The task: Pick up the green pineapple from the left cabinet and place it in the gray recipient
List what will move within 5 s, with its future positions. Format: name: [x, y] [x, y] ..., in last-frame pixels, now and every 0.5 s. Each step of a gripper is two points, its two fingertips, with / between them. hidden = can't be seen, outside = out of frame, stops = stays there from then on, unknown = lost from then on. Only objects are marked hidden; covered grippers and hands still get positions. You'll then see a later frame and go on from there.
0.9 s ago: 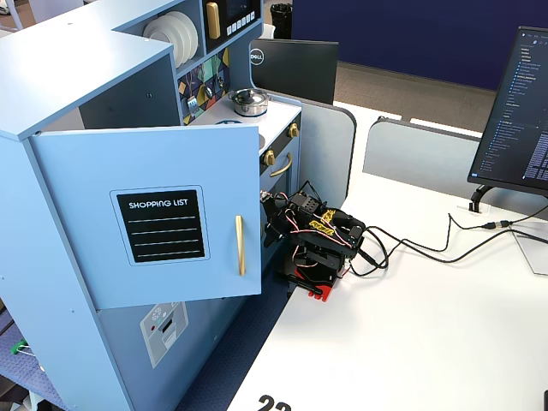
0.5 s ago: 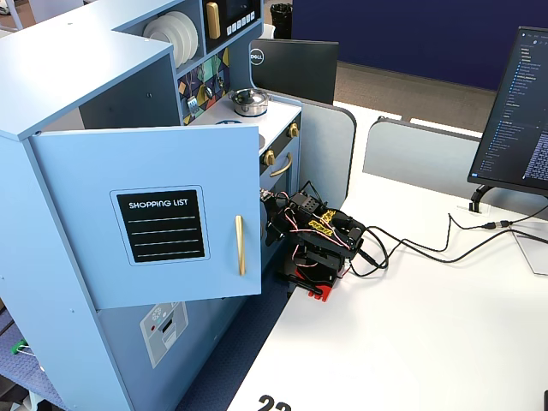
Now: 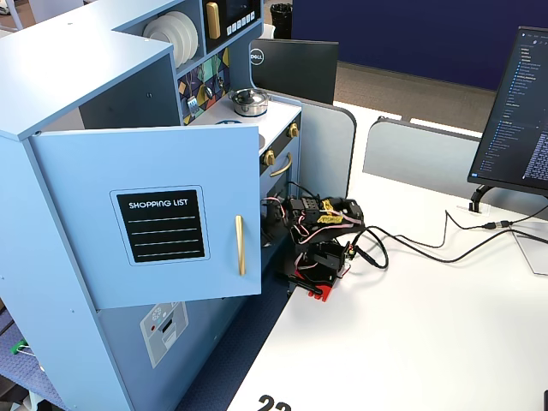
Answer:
black robot gripper: [245, 255]/[241, 247] [214, 240]/[211, 225] [201, 238]/[198, 216] [189, 239]/[186, 218] [176, 234]/[174, 220] [184, 226]/[183, 215] [205, 204]/[204, 194] [219, 171]/[219, 160] [206, 148]/[209, 137] [211, 156]/[213, 145] [227, 184]/[228, 174]

